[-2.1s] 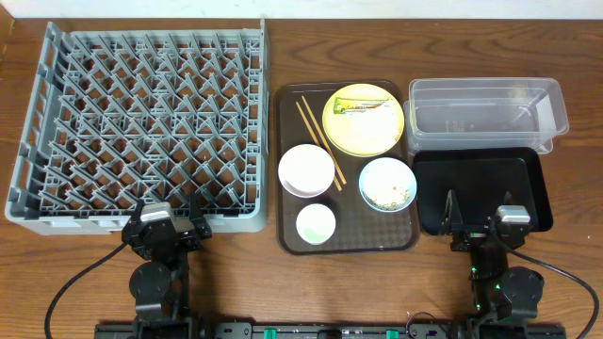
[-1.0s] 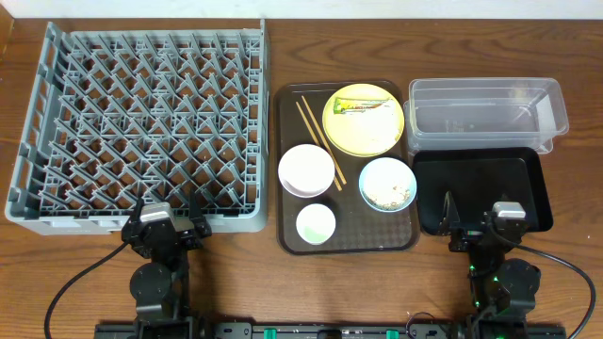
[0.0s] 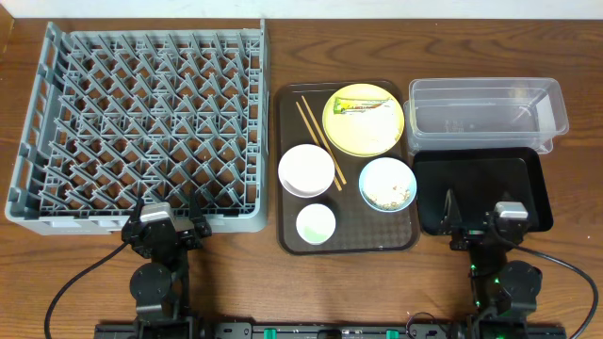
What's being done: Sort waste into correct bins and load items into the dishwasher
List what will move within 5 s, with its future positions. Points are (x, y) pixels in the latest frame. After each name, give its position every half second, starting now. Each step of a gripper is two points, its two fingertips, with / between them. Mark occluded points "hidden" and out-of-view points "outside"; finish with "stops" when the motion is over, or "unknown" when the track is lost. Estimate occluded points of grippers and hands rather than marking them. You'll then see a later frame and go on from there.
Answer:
crumpled white napkin: (379, 125) (379, 125) (379, 125) (379, 125) (379, 125) (379, 126) (379, 128) (377, 112) (419, 92) (464, 108) (458, 126)
green and orange snack wrapper: (361, 105) (361, 105) (361, 105) (361, 105) (361, 105) (361, 105) (364, 103) (368, 100) stops
robot's right gripper: (450, 190)/(501, 193) (463, 169)/(525, 163) (452, 65)/(517, 36) (370, 26)/outside (338, 89)/(369, 65) (358, 123)/(384, 108) (373, 124)/(379, 121) (373, 111)/(373, 111) (434, 60)/(434, 60) (471, 90)/(491, 98) (404, 46)/(437, 48)

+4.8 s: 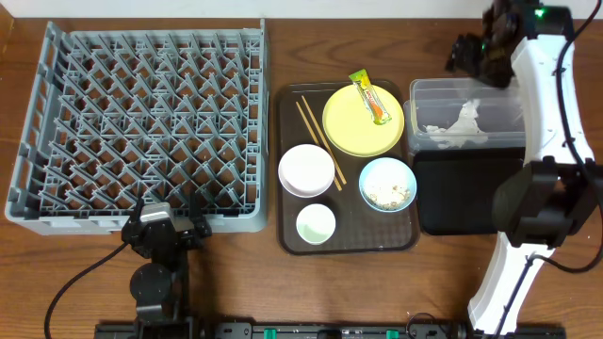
green and orange snack wrapper: (370, 97) (370, 97) (370, 97) (370, 97) (370, 97) (371, 100) (398, 110) (442, 123) (486, 136) stops
robot's right gripper: (446, 64)/(478, 75) (332, 71)/(366, 55) (346, 102)/(372, 87) (354, 105)/(381, 91) (359, 112)/(382, 101) (371, 115)/(371, 115) (463, 42)/(463, 42) (498, 114)/(498, 114) (482, 67)/(499, 94) (396, 97)/(431, 101) (348, 169)/(376, 163)

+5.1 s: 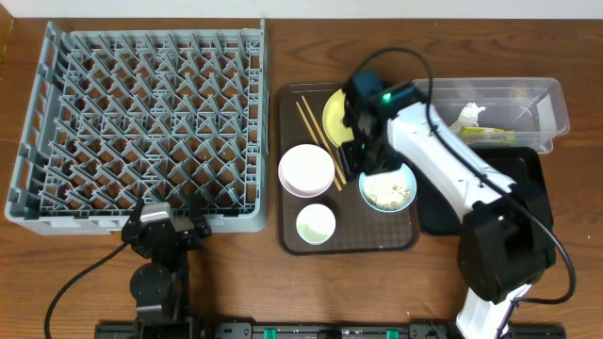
light blue bowl: (387, 185) (389, 181) (391, 176) (400, 174) (436, 177) (464, 182) (483, 173) (490, 169) (488, 171) (485, 166) (465, 158)
rice food scraps: (387, 192) (389, 188) (391, 185) (401, 183) (439, 190) (471, 205) (481, 209) (481, 207) stops
robot's right gripper: (347, 178)/(374, 173) (365, 205)/(372, 203) (368, 200)/(368, 200) (376, 173)/(376, 173) (428, 175)/(428, 175) (456, 175)/(456, 175) (484, 166)/(484, 166) (497, 159)/(497, 159) (498, 158)/(498, 158) (506, 154)/(506, 154) (466, 144)/(466, 144)

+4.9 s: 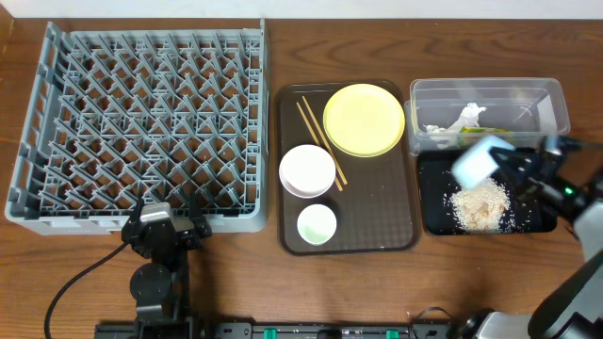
light blue bowl: (481, 161) (400, 144) (334, 142) (358, 113) (377, 169) (381, 179) (385, 189) stops
white cup: (316, 223) (316, 223) (316, 223) (316, 223) (316, 223) (316, 223) (316, 223) (316, 223) (316, 223) (319, 226) (326, 176)
robot's right gripper: (486, 148)/(486, 148) (372, 124)/(372, 124) (328, 138)/(328, 138) (341, 127)/(341, 127) (349, 178)/(349, 178) (361, 199)/(361, 199) (355, 200)/(373, 195) (328, 164)/(352, 155) (328, 219)/(345, 211) (332, 223)/(332, 223) (335, 186)/(335, 186)

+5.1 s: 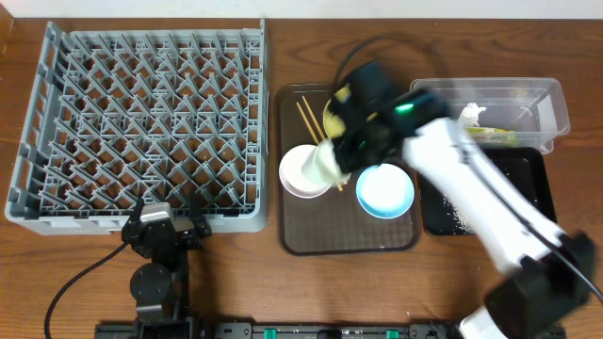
white cup: (327, 163) (343, 121) (336, 101) (335, 95) (331, 94) (306, 104) (274, 131) (267, 144) (267, 144) (267, 137) (269, 135)
robot's left gripper: (142, 199)/(189, 190) (142, 199)/(189, 190) (169, 187)/(210, 184) (193, 114)/(226, 108) (248, 130)/(241, 95) (264, 137)/(260, 109) (270, 149)/(267, 122) (270, 148)/(268, 126) (270, 148)/(268, 131) stops
robot's right gripper: (341, 156)/(341, 156) (352, 121)/(352, 121) (343, 101)/(343, 101) (341, 96)/(341, 96) (340, 93)/(340, 93) (307, 100)/(307, 100) (263, 138)/(263, 138) (267, 146)/(267, 146) (267, 145)/(267, 145) (264, 135)/(264, 135) (263, 137)/(264, 137)

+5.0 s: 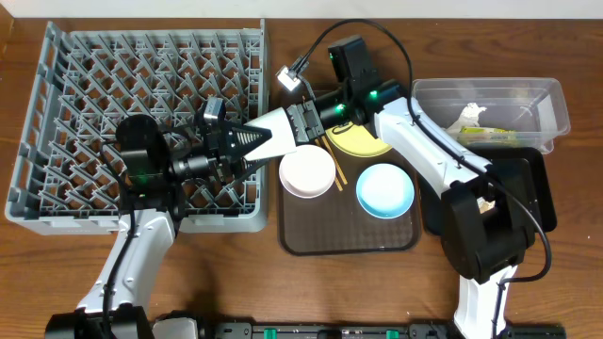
white cup: (269, 135) (267, 129) (243, 112) (206, 79) (190, 88) (217, 156) (226, 192) (235, 195) (236, 195) (236, 195) hidden
robot's left gripper: (271, 151)/(269, 135) (269, 144)/(267, 131) (243, 126)/(242, 115) (203, 86)/(201, 73) (180, 106)/(192, 85) (199, 175)/(229, 163) (210, 197)/(239, 188) (219, 199)/(248, 191) (211, 198)/(250, 186) (223, 162)/(260, 153) (298, 153)/(334, 157)
robot's right gripper: (263, 137)/(264, 137) (271, 129)/(274, 127) (321, 104)/(338, 108) (338, 105)/(375, 93) (344, 111)/(383, 100) (346, 112)/(386, 101) (348, 113)/(388, 102) (349, 115)/(389, 104) (348, 113)/(388, 101) (367, 89)/(409, 82) (410, 80)/(455, 80)

